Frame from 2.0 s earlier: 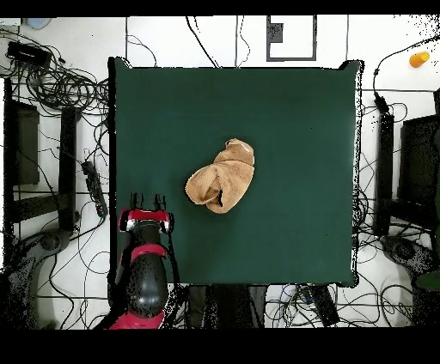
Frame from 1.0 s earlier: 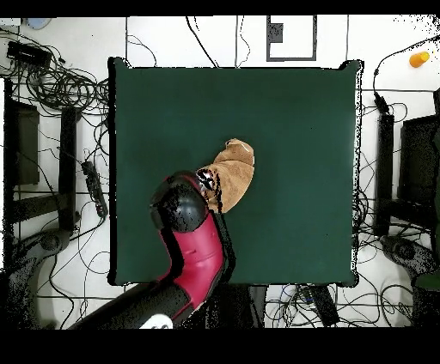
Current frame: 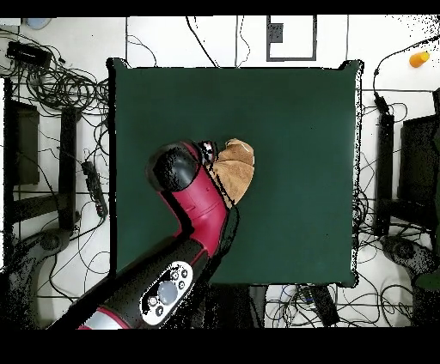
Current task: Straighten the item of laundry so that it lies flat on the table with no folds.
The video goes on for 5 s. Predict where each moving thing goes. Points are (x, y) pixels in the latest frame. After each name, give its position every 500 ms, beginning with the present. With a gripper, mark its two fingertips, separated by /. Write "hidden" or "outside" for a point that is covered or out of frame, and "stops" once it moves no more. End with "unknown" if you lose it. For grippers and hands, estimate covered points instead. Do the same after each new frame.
gripper: (199, 147)/(213, 145) (181, 151)/(195, 150) (172, 154)/(185, 154) (172, 160)/(185, 159) (175, 164)/(188, 162) (172, 164)/(186, 161) (173, 161)/(187, 159) (183, 158)/(197, 157) (205, 158)/(218, 158) (210, 169)/(223, 169) (206, 172)/(219, 171)

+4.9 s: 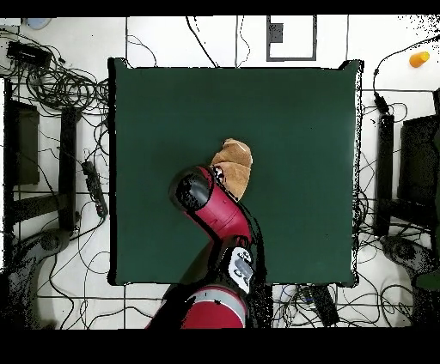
gripper: (205, 172)/(218, 172) (197, 168)/(210, 167) (198, 164)/(211, 164) (198, 164)/(211, 164) (202, 163)/(208, 163) (205, 163)/(205, 163) (203, 165)/(203, 165) (171, 187)/(171, 187) (157, 202)/(157, 202) (176, 180)/(182, 180) (178, 173)/(194, 174)

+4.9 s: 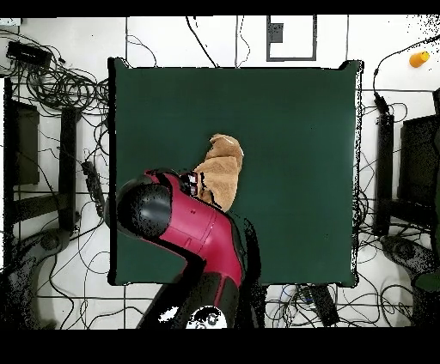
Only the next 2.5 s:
gripper: (176, 173)/(193, 175) (185, 173)/(201, 174) (209, 162)/(223, 165) (219, 162)/(232, 165) (217, 161)/(229, 163) (222, 161)/(222, 161)

